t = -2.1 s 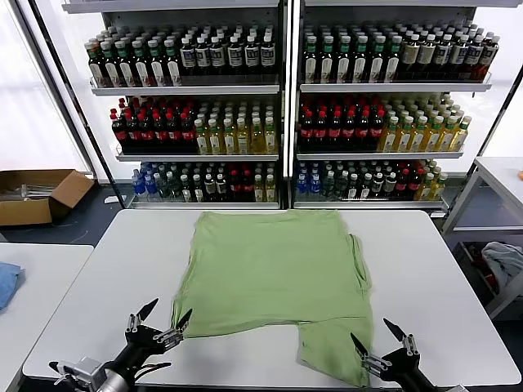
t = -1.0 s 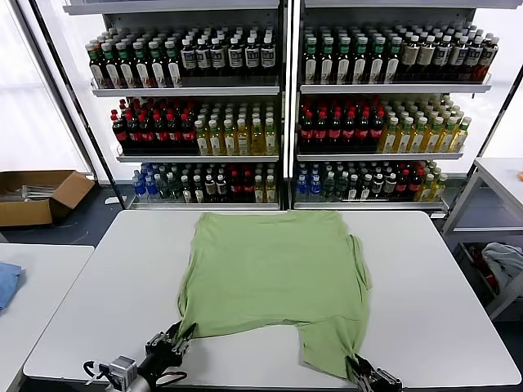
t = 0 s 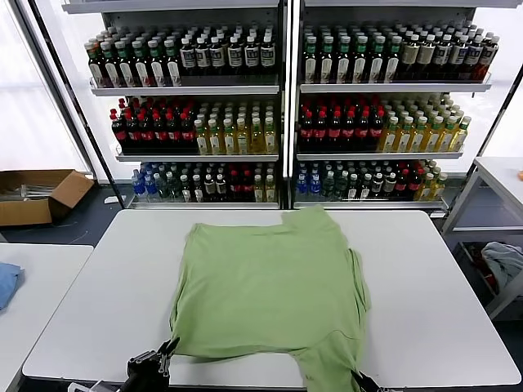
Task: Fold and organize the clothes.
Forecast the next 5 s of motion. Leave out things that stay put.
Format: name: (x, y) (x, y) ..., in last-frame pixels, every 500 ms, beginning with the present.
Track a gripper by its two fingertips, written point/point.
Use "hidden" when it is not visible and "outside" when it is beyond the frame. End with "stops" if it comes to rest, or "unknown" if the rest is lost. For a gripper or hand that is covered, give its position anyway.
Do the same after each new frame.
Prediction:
green polo shirt: (275, 294) (274, 280) (273, 269) (272, 266) (272, 266) (272, 267) (273, 269) (271, 288) (268, 304) stops
robot's left gripper: (176, 339)/(178, 339) (179, 312)/(181, 313) (184, 272)/(186, 272) (179, 266)/(188, 267) (165, 282)/(192, 284) (172, 293)/(194, 295) (181, 300)/(186, 300) (174, 321)/(176, 321) (151, 344)/(162, 346) (144, 315)/(173, 323) (152, 283)/(180, 290)
robot's right gripper: (353, 369)/(351, 370) (356, 324)/(353, 325) (353, 273)/(351, 274) (345, 260)/(334, 262) (365, 276)/(338, 283) (359, 297)/(347, 300) (357, 304)/(355, 304) (358, 323)/(356, 324) (370, 337)/(356, 342) (378, 287)/(348, 298) (351, 243)/(326, 251)

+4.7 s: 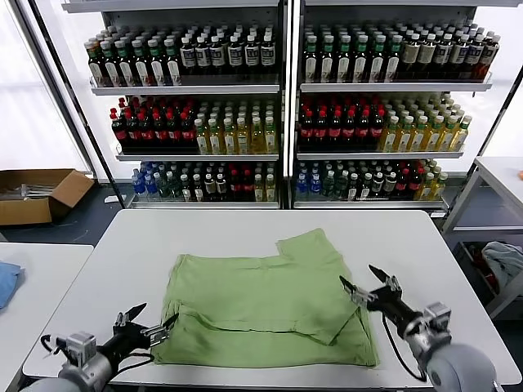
green polo shirt: (267, 307) (267, 307) (267, 307) (267, 307) (267, 307) (265, 304) (261, 301) (264, 315) (266, 327) stops
robot's left gripper: (148, 304)/(178, 312) (154, 270)/(180, 276) (161, 252)/(185, 256) (174, 256)/(195, 260) (184, 260)/(191, 261) (182, 251)/(184, 251) (175, 250)/(177, 250) (172, 288)/(173, 289) (156, 304)/(167, 307) (144, 310)/(175, 311) (158, 326)/(181, 324)
robot's right gripper: (366, 264)/(338, 274) (345, 237)/(321, 245) (335, 234)/(313, 240) (325, 239)/(310, 243) (316, 241)/(314, 242) (319, 234)/(318, 234) (329, 234)/(327, 234) (342, 281)/(341, 281) (373, 297)/(358, 299) (419, 285)/(387, 286) (429, 285)/(396, 286)

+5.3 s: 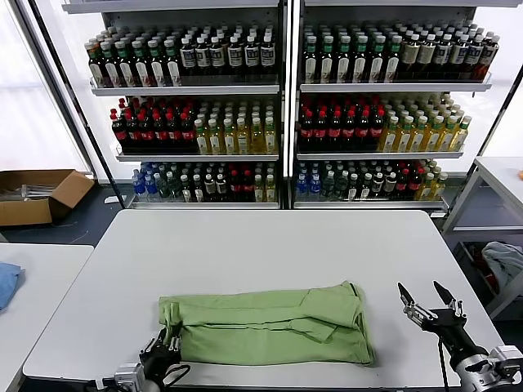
green polo shirt: (267, 327) (252, 326) (205, 320) (172, 315) (188, 320) (187, 322) (187, 322) (187, 322) (188, 322) (190, 321) (157, 316)
robot's left gripper: (170, 327)/(181, 326) (156, 320)/(158, 320) (64, 288)/(66, 288) (121, 269)/(123, 269) (188, 293)/(190, 293) (220, 304)/(238, 309) (165, 284)/(199, 290) (129, 299)/(161, 297) (139, 310)/(167, 307) (159, 313)/(169, 312) (129, 304)/(132, 304)
robot's right gripper: (432, 283)/(399, 284) (435, 282)/(401, 283) (431, 278)/(397, 279) (432, 279)/(398, 280) (433, 280)/(398, 281) (433, 282)/(397, 283) (430, 285)/(395, 286) (424, 287)/(390, 289) (422, 285)/(388, 287) (425, 284)/(390, 286) (420, 282)/(386, 284)

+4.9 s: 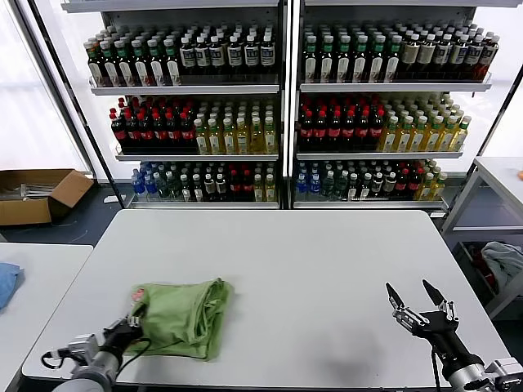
green polo shirt: (176, 319) (84, 303) (83, 294) (151, 311) (185, 312) (218, 312) (237, 313) (236, 313) (267, 316) (288, 316) (289, 317)
robot's left gripper: (144, 307)/(147, 307) (49, 285)/(52, 285) (53, 264)/(57, 264) (174, 293)/(177, 293) (252, 298)/(255, 297) (244, 281)/(262, 277) (191, 272)/(219, 261) (174, 270)/(201, 258) (169, 271)/(196, 259) (166, 273)/(194, 261) (165, 274)/(193, 262)
robot's right gripper: (421, 282)/(387, 284) (415, 281)/(381, 283) (417, 281)/(383, 284) (426, 285)/(391, 287) (424, 292)/(387, 294) (374, 296)/(341, 300) (295, 309)/(268, 315) (270, 311)/(260, 314) (308, 311)/(305, 312) (342, 298)/(326, 305) (327, 293)/(297, 303)

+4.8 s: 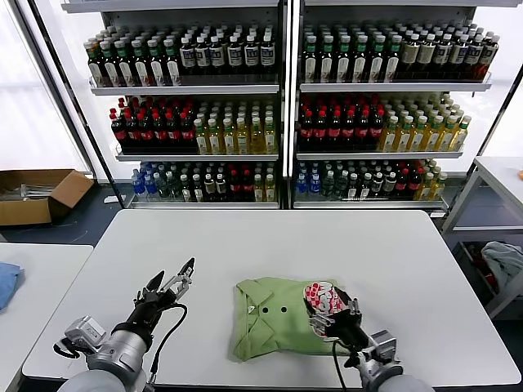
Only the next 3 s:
robot's left gripper: (166, 272)/(194, 261) (162, 275)/(191, 263) (162, 277)/(190, 265) (159, 276)/(188, 264) (140, 266)/(172, 260) (111, 259)/(145, 257) (92, 255)/(128, 255)
robot's right gripper: (337, 290)/(310, 299) (322, 301)/(292, 310) (296, 296)/(266, 307) (305, 279)/(273, 290) (366, 259)/(332, 267) (435, 266)/(399, 269) (463, 271)/(425, 271)

